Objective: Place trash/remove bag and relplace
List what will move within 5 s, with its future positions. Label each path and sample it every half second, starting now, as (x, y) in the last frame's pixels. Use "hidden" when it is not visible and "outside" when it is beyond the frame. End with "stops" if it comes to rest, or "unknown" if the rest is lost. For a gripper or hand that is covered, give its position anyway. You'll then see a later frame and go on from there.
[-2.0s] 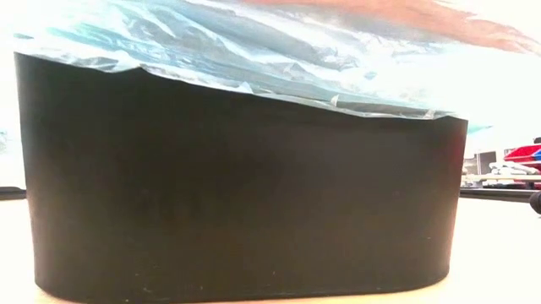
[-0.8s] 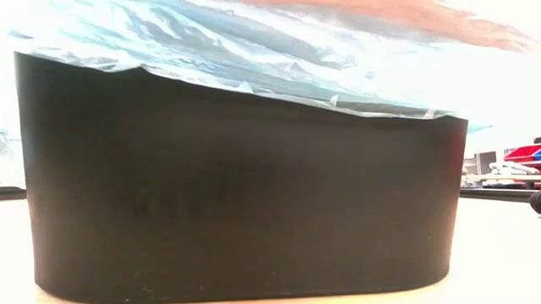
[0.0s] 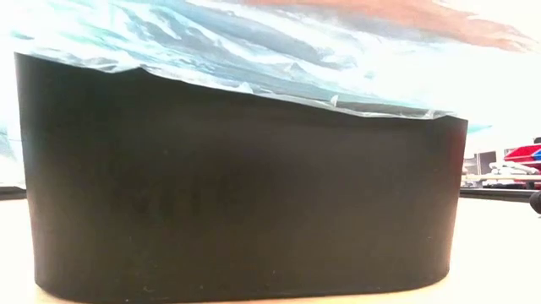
black trash bin: (243, 160) (243, 160) (243, 160) (243, 160) (243, 160) (243, 160) (243, 160) (243, 160) (245, 152) (256, 108) (254, 148)
translucent blue trash bag: (275, 52) (275, 52) (275, 52) (275, 52) (275, 52) (275, 52) (275, 52) (275, 52) (282, 47) (318, 18) (296, 44)

